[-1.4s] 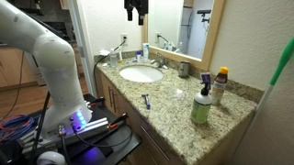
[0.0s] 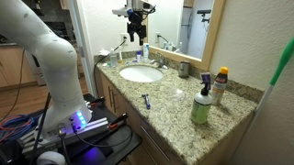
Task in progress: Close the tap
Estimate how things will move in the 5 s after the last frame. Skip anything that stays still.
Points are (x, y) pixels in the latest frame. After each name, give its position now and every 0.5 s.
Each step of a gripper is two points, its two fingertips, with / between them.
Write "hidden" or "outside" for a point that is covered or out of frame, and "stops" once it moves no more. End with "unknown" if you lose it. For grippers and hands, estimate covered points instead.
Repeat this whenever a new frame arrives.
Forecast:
black robot gripper: (132, 42)/(141, 45) (137, 48)/(145, 50) (142, 54)/(148, 55) (145, 55)/(151, 57) (147, 55)/(153, 59) (153, 51)/(157, 55) (153, 51)/(158, 56) (156, 50)/(161, 54) (157, 52)/(162, 56) (158, 54)/(161, 56) (158, 55)/(159, 56)

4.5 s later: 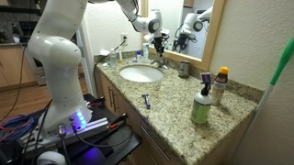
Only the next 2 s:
black robot gripper: (158, 54)/(161, 56) (158, 55)/(159, 56) (157, 56)/(159, 57) (157, 57)/(158, 58) (155, 59)/(157, 60)

